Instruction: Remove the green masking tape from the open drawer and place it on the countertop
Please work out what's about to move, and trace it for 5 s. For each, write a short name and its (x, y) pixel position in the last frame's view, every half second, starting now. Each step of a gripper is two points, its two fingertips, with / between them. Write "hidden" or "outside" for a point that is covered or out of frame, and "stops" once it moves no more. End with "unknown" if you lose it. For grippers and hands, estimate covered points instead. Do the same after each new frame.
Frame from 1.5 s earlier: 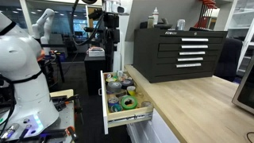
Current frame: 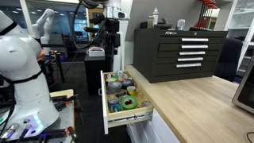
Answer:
gripper: (116, 55)/(110, 52) (121, 66)/(114, 62) (121, 66)/(114, 63) (119, 76)/(112, 71) (120, 84)/(113, 79) (120, 90)/(113, 85) (119, 91)/(113, 85) (120, 94)/(113, 89) (124, 96)/(118, 91) (128, 99)/(121, 94) (129, 101)/(122, 96)

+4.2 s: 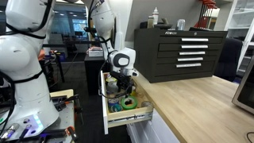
green masking tape roll: (129, 102) (129, 102) (129, 102) (130, 103) (130, 100) (129, 96) (133, 87) (143, 83) (154, 86) (162, 94) (163, 96)
gripper: (126, 97)/(119, 92) (128, 100)/(121, 95) (129, 101)/(123, 97) (129, 101)/(126, 99) (128, 101)/(126, 99) (127, 95)/(125, 94) (127, 86)/(126, 85) (140, 81)/(138, 80) (151, 85)/(149, 84) (159, 92)/(156, 91) (163, 93)/(156, 91)

